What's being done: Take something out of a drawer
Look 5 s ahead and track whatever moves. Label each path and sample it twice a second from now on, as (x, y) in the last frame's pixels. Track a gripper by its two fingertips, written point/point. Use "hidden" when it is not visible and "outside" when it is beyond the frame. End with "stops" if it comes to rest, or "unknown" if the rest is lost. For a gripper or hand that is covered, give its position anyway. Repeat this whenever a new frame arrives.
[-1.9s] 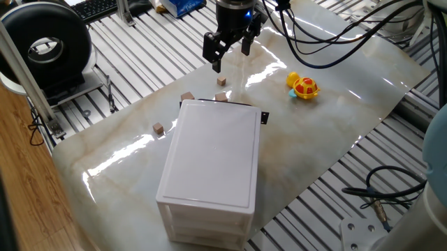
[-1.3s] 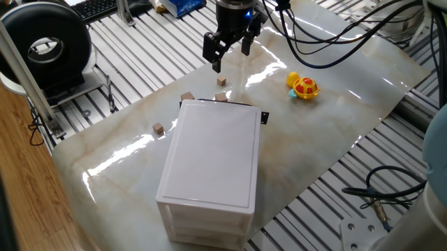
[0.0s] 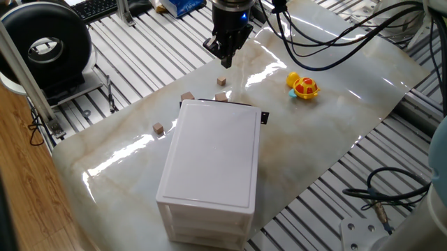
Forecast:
gripper: (224, 65)/(225, 65) (226, 62)/(226, 62) (226, 59)/(226, 59) (230, 59)/(230, 59) (232, 62)/(232, 61) (232, 64)/(232, 64) (232, 68)/(232, 67) (234, 69)/(234, 69) (235, 72)/(235, 71) (234, 69)/(234, 69) (232, 68)/(238, 62)

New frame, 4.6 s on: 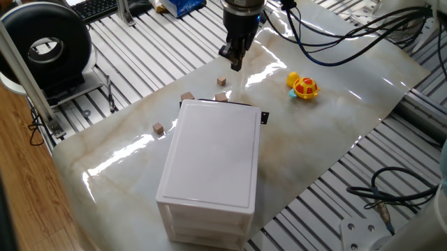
gripper: (234, 69)/(235, 69) (230, 69)/(237, 61) (223, 77)/(231, 64) (223, 82)/(231, 66) (224, 85)/(231, 70) (223, 86)/(230, 70) (221, 92)/(228, 76) (221, 97)/(229, 80) (218, 101)/(226, 85) stops

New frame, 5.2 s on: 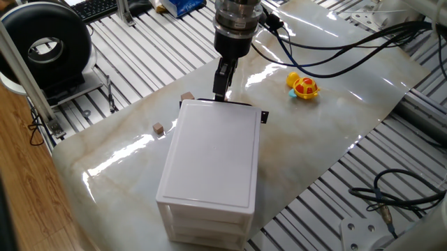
white drawer with black handle: (212, 158) (212, 158) (212, 158) (212, 158) (212, 158) (212, 158) (212, 156) (214, 151) (215, 148) stops
gripper: (218, 100)/(225, 85) (217, 100)/(225, 85) (217, 102)/(225, 88) (217, 103)/(225, 90) (216, 103)/(223, 90) (217, 103)/(224, 90) (218, 101)/(225, 89) (224, 97)/(230, 85) (229, 94)/(234, 81) (231, 91)/(236, 79) (229, 88)/(235, 74)

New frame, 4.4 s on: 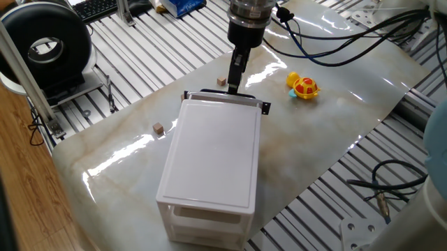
white drawer with black handle: (215, 146) (215, 146) (215, 146) (215, 146) (215, 146) (215, 146) (216, 144) (216, 140) (216, 138) (217, 134) (218, 131)
gripper: (231, 93)/(236, 80) (230, 89)/(236, 75) (223, 88)/(231, 74) (217, 92)/(225, 78) (214, 96)/(223, 82) (214, 98)/(222, 84) (215, 98)/(223, 84) (219, 94)/(226, 80) (221, 91)/(227, 78) (221, 89)/(227, 76) (224, 84)/(229, 71)

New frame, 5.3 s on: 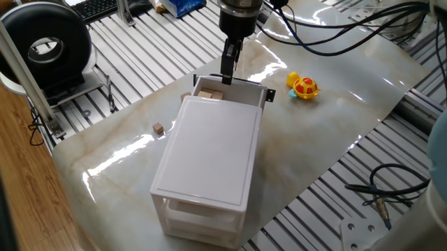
white plastic drawer cabinet: (206, 168) (206, 168) (206, 168) (206, 168) (204, 165) (200, 159) (198, 156) stops
white drawer with black handle: (219, 129) (219, 129) (219, 129) (219, 129) (219, 127) (218, 123) (219, 119) (223, 115) stops
wooden cube: (204, 98) (204, 98) (204, 98) (204, 98) (206, 95) (209, 91) (212, 86) (216, 82) stops
gripper: (225, 82)/(231, 70) (225, 81)/(230, 68) (220, 78)/(222, 74) (212, 80)/(212, 80) (210, 84)/(210, 84) (214, 82)/(214, 82) (221, 75)/(221, 75) (227, 70)/(227, 69) (226, 75)/(231, 60) (223, 77)/(230, 61) (216, 79)/(225, 64)

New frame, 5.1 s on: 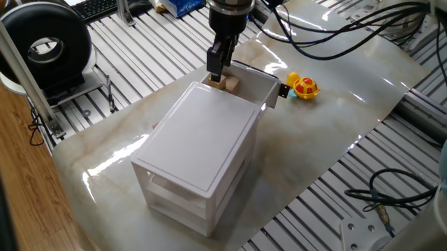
wooden cube: (217, 81) (217, 81) (217, 81) (220, 76) (222, 69) (227, 64) (238, 57) (250, 51) stops
gripper: (214, 79)/(224, 65) (211, 84)/(222, 70) (214, 81)/(215, 80) (218, 75)/(218, 74) (217, 69)/(217, 69) (220, 61)/(220, 61) (236, 54)/(236, 54) (244, 51)/(244, 51) (262, 40)/(262, 39) (262, 39)/(262, 39) (252, 46)/(252, 45)

